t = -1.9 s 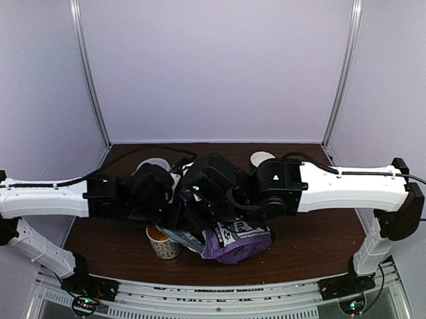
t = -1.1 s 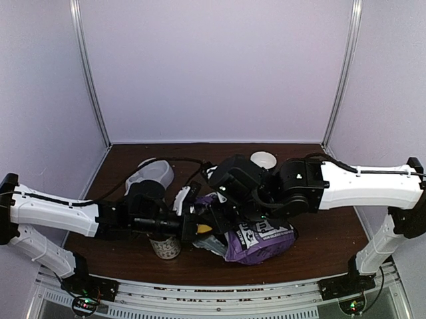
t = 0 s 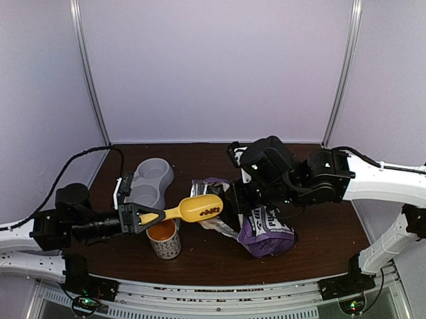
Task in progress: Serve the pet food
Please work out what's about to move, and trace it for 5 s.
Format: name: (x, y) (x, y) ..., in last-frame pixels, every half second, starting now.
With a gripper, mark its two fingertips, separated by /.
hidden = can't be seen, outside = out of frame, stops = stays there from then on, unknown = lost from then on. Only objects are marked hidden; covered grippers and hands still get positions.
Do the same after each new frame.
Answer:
yellow plastic scoop: (189, 210) hidden hidden (244, 227) (237, 226) (223, 207) (215, 206) (202, 184) (171, 162) (141, 164) (134, 174)
purple pet food bag: (246, 219) (254, 222) (261, 225) (265, 223) (266, 220) (268, 217) (268, 216) (269, 215) stops
robot's left gripper: (162, 215)/(164, 214) (199, 191)/(205, 192) (229, 211)/(235, 213) (242, 228)/(246, 229) (224, 231)/(226, 230) (198, 214)/(198, 212) (189, 216)/(189, 213) (176, 201)/(175, 198) (153, 175)/(152, 171) (122, 176)/(121, 171) (117, 186)/(117, 181)
robot's right gripper: (228, 193)/(228, 193) (227, 191)/(227, 191) (231, 196)/(231, 196) (241, 200)/(241, 200) (246, 193)/(246, 193) (251, 187)/(251, 187) (253, 185)/(253, 185) (254, 184)/(254, 184) stops

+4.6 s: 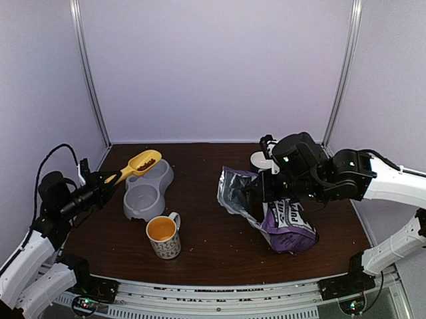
yellow plastic scoop: (138, 165) (134, 175) (130, 179) (129, 170) (129, 165) (129, 163) (130, 161) (124, 150) (126, 142) (142, 157) (162, 181)
purple pet food bag: (269, 213) (269, 213) (270, 212) (270, 212) (270, 212) (270, 211) (271, 211) (271, 211) (267, 215) (260, 218) (253, 220)
robot's left gripper: (120, 177)/(120, 173) (116, 186)/(117, 181) (117, 190)/(118, 185) (116, 176)/(118, 172) (116, 172)/(119, 168) (116, 164)/(119, 161) (116, 161)/(119, 158) (114, 156)/(118, 154) (100, 141)/(104, 140) (135, 170)/(137, 171) (132, 182)/(132, 184)
robot's right gripper: (254, 184)/(254, 184) (256, 182)/(256, 182) (257, 182)/(257, 182) (258, 182)/(258, 182) (258, 182)/(258, 182) (260, 181)/(260, 181) (260, 181)/(260, 181) (261, 181)/(261, 181) (248, 189)/(248, 189) (231, 199)/(231, 199) (221, 202)/(221, 202)

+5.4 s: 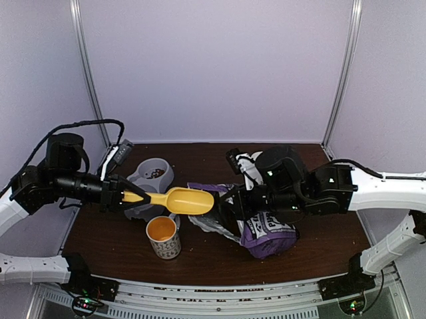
yellow plastic scoop: (176, 200) (210, 211) (250, 228) (255, 227) (236, 216) (212, 204) (205, 199) (175, 163) (153, 166) (133, 173) (130, 167)
purple pet food bag: (248, 222) (254, 224) (263, 229) (266, 230) (265, 221) (268, 218) (268, 216) (266, 214) stops
robot's left gripper: (148, 196)/(150, 199) (197, 202)/(202, 205) (235, 223)/(240, 225) (247, 225)/(250, 225) (217, 216)/(219, 215) (180, 207)/(180, 205) (176, 203)/(176, 200) (147, 171)/(146, 168) (121, 172)/(121, 168) (117, 180)/(118, 176) (113, 171)/(116, 167)
robot's right gripper: (223, 199)/(223, 199) (223, 199)/(223, 199) (229, 209)/(229, 209) (235, 204)/(235, 204) (248, 192)/(248, 192) (251, 186)/(251, 186) (253, 185)/(253, 185) (253, 183)/(253, 183) stops

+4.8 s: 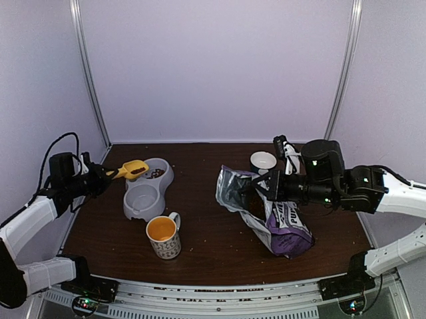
yellow plastic scoop: (130, 170) (129, 164) (128, 161) (125, 153) (124, 151) (126, 150) (122, 146) (139, 161) (177, 192) (220, 195) (257, 223)
purple pet food bag: (266, 213) (266, 213) (266, 213) (266, 213) (266, 212) (266, 212) (266, 212) (265, 215) (263, 218) (262, 219) (273, 229)
robot's left gripper: (115, 176)/(117, 171) (113, 165)/(116, 162) (114, 164)/(117, 160) (110, 154)/(114, 151) (112, 150)/(116, 148) (112, 150)/(117, 149) (110, 147)/(115, 146) (116, 163)/(120, 163) (151, 187)/(152, 188) (199, 188)/(203, 191) (245, 216)/(249, 218)
robot's right gripper: (255, 182)/(255, 182) (255, 182)/(255, 182) (255, 182)/(255, 182) (255, 182)/(255, 182) (256, 182)/(256, 182) (257, 182)/(257, 182) (257, 182)/(257, 182) (249, 187)/(249, 187) (242, 193)/(242, 193) (239, 196)/(239, 196) (242, 202)/(242, 202)

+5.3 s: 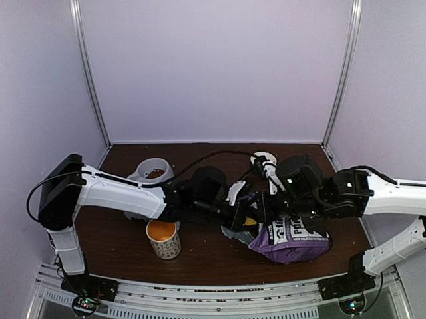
yellow plastic scoop: (268, 227) (256, 220) (245, 213) (231, 210) (242, 205) (259, 200) (265, 204) (266, 210) (265, 222) (263, 232) (259, 230)
purple pet food bag: (281, 231) (281, 227) (281, 224) (281, 222) (285, 219) (290, 216) (292, 216) (290, 219) (284, 227) (278, 234) (278, 231)
robot's left gripper: (256, 224)/(260, 225) (261, 224)/(264, 225) (235, 218)/(237, 218) (200, 209)/(201, 208) (213, 202)/(215, 201) (239, 199)/(241, 199) (250, 207)/(253, 207) (237, 201)/(242, 202) (225, 213)/(231, 215) (252, 229)/(256, 231) (257, 231)/(260, 231)
robot's right gripper: (247, 206)/(247, 206) (253, 203)/(253, 203) (259, 196)/(259, 196) (263, 192)/(263, 192) (271, 186)/(271, 186) (278, 183)/(283, 182) (280, 190)/(294, 184) (277, 193)/(277, 193) (240, 204)/(240, 204) (253, 212)/(253, 212) (258, 211)/(258, 211)

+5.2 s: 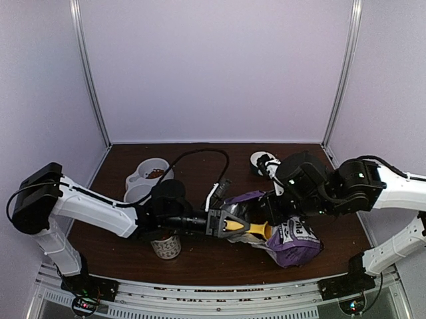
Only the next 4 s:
yellow plastic scoop: (257, 229) (245, 210) (228, 203) (216, 204) (205, 205) (210, 208) (228, 224) hidden hidden
purple pet food bag: (278, 231) (276, 225) (274, 225) (257, 224) (239, 224) (239, 227) (247, 231) stops
robot's left gripper: (247, 226)/(248, 226) (216, 209)/(217, 207) (198, 203)/(199, 201) (190, 203)/(191, 201) (183, 201)/(187, 201) (200, 209)/(205, 212) (214, 218)/(220, 221) (210, 216)/(215, 220) (218, 216)/(223, 219)
robot's right gripper: (259, 204)/(259, 204) (270, 194)/(270, 194) (268, 193)/(268, 193) (259, 193)/(259, 193) (220, 196)/(220, 196) (215, 200)/(215, 200) (218, 205)/(218, 205) (214, 207)/(214, 207) (219, 205)/(219, 205)

